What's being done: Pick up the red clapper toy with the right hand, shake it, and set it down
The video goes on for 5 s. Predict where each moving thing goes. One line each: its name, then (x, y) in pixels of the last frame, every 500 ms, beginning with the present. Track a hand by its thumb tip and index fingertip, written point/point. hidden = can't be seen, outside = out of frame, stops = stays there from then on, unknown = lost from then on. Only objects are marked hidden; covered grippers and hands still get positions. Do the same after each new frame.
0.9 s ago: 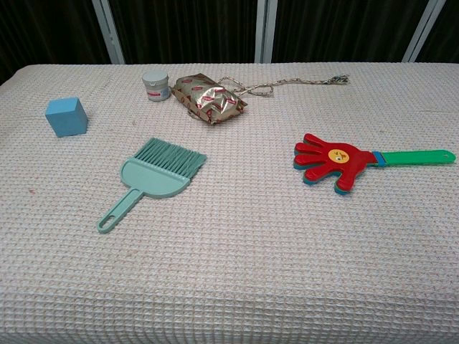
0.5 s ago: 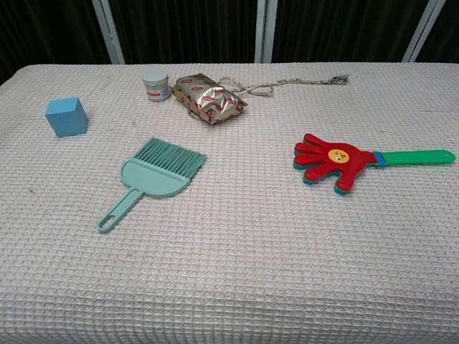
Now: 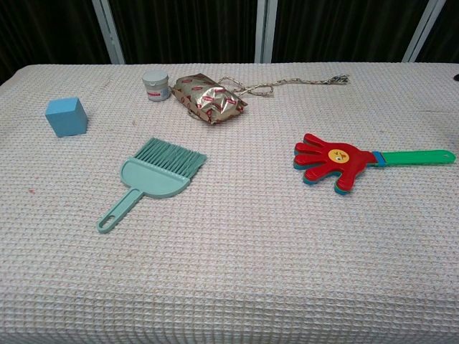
red hand-shaped clapper toy: (359, 160) (359, 160) (359, 160) (358, 163) (358, 157) (364, 126) (378, 86) (378, 75) (371, 87) hidden hidden
right robot hand: (458, 136)/(453, 78) (404, 162)/(383, 117) (375, 172)/(354, 145) (370, 173)/(358, 152) (369, 163)/(360, 145) (376, 133)/(371, 114) (389, 101)/(391, 82) (388, 94)/(391, 74) (384, 99)/(383, 79) outside outside

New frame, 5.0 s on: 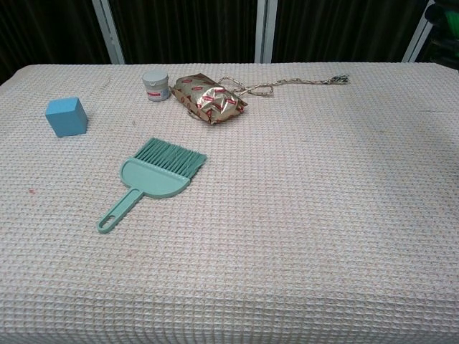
red hand-shaped clapper toy: hidden (377, 102) (382, 70) hidden (392, 84) (397, 46) hidden (399, 69) (389, 80) (369, 110) (357, 150)
right robot hand: outside (395, 107)/(390, 87) (398, 79)/(407, 59) outside (410, 90)/(407, 69) (412, 61)/(413, 35) outside (414, 82)/(414, 59) (404, 92)/(403, 70) (380, 121)/(379, 100) (382, 157)/(369, 90)

